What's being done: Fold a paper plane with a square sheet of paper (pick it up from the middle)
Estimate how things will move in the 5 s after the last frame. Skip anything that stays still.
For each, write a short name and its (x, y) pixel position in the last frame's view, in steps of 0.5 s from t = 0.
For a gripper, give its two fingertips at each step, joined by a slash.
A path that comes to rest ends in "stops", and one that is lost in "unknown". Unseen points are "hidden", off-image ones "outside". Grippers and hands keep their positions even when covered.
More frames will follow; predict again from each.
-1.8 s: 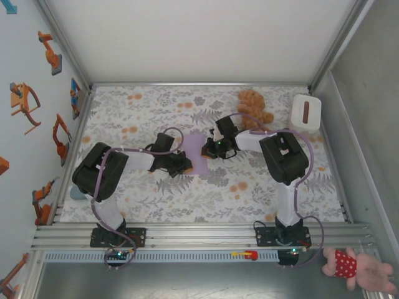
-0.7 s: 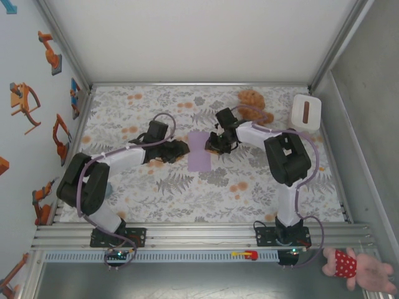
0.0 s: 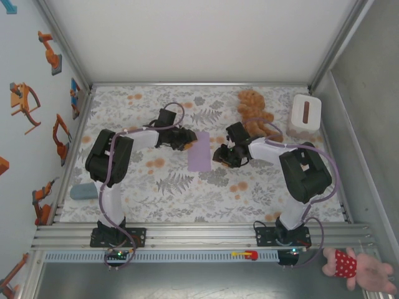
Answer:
robot's right gripper: (215, 160)/(221, 164) (212, 161)/(218, 164) (210, 162)/(214, 164) (210, 165)/(214, 168) (209, 166)/(213, 168) (208, 165)/(211, 167) (208, 164)/(211, 166) (202, 160)/(207, 163) (200, 154)/(206, 157) (197, 153)/(203, 158) (199, 156)/(203, 159)

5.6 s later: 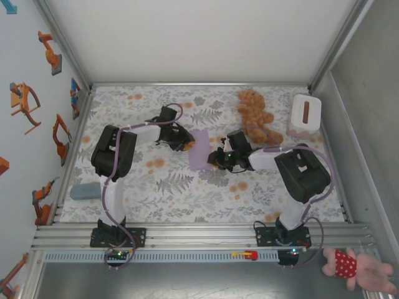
robot's right gripper: (207, 162)/(209, 163) (211, 165)/(211, 165) (212, 167)/(212, 167) (206, 161)/(206, 161) (201, 157)/(201, 157) (199, 157)/(199, 157) stops

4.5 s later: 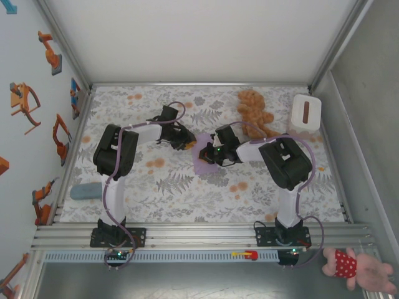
robot's left gripper: (194, 146)/(196, 144) (194, 146)/(196, 144) (182, 140)/(186, 137) (184, 147)/(187, 145) (195, 153)/(195, 153) (197, 157)/(197, 157) stops
robot's right gripper: (198, 158)/(198, 158) (198, 158)/(198, 159) (194, 155)/(199, 158) (196, 156)/(199, 158) (199, 159)/(199, 159) (199, 158)/(199, 159) (200, 157)/(200, 157) (206, 155)/(206, 155) (215, 148)/(215, 148) (206, 154)/(206, 154) (207, 157)/(207, 157)

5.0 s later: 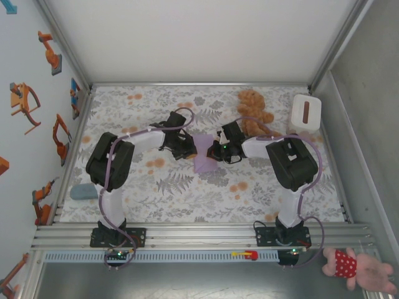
robot's left gripper: (196, 156)/(196, 156) (205, 161)/(205, 161) (206, 164)/(206, 164) (205, 165)/(205, 165) (205, 165)/(205, 165) (203, 166)/(203, 166) (201, 169)/(201, 169) (195, 174)/(195, 174) (194, 165)/(194, 165) (196, 168)/(196, 168) (196, 168)/(196, 168)

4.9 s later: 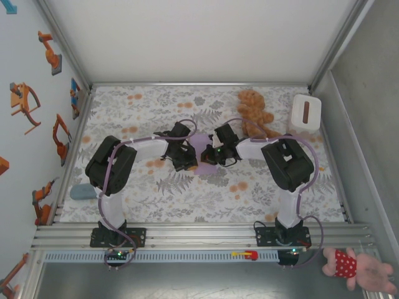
purple sheet of paper: (203, 154) (203, 154) (202, 154) (202, 154) (202, 154) (203, 154) (203, 154) (203, 154) (202, 149) (198, 136) (198, 128)
robot's left gripper: (196, 168)/(196, 168) (196, 168)/(196, 168) (193, 160)/(197, 158) (194, 156)/(198, 154) (193, 157)/(197, 154) (194, 157)/(197, 155) (194, 157)/(197, 155) (194, 157)/(197, 155) (183, 153)/(189, 147) (183, 144)/(190, 133) (190, 140)/(195, 132)
robot's right gripper: (201, 161)/(201, 161) (213, 149)/(213, 149) (209, 142)/(215, 145) (207, 150)/(213, 154) (208, 153)/(212, 157) (207, 154)/(211, 157) (204, 151)/(207, 153) (202, 154)/(204, 155) (201, 148)/(201, 148) (198, 132)/(198, 132) (199, 124)/(199, 124)

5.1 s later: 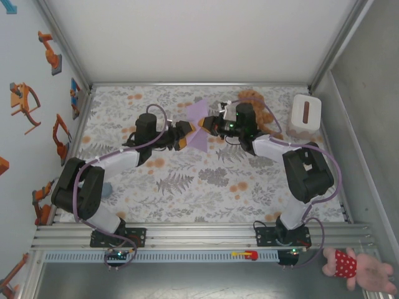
purple sheet of paper: (198, 126) (196, 127) (195, 128) (165, 123) (162, 143) (172, 153) (175, 155) (175, 154) (178, 156) (183, 159) (187, 162)
robot's left gripper: (191, 139)/(195, 131) (191, 135)/(194, 130) (189, 136)/(190, 136) (165, 130)/(165, 130) (159, 145)/(159, 145) (179, 158)/(184, 159) (169, 155)/(185, 152) (138, 162)/(156, 151) (138, 165)/(154, 153) (146, 164)/(161, 152) (159, 171)/(173, 161)
robot's right gripper: (199, 124)/(199, 124) (199, 126)/(199, 126) (202, 125)/(204, 129) (218, 122)/(223, 127) (228, 130)/(234, 134) (234, 142)/(240, 146) (212, 146)/(222, 149) (181, 154)/(187, 155) (172, 155)/(178, 155) (184, 162)/(189, 161) (186, 157)/(190, 158)

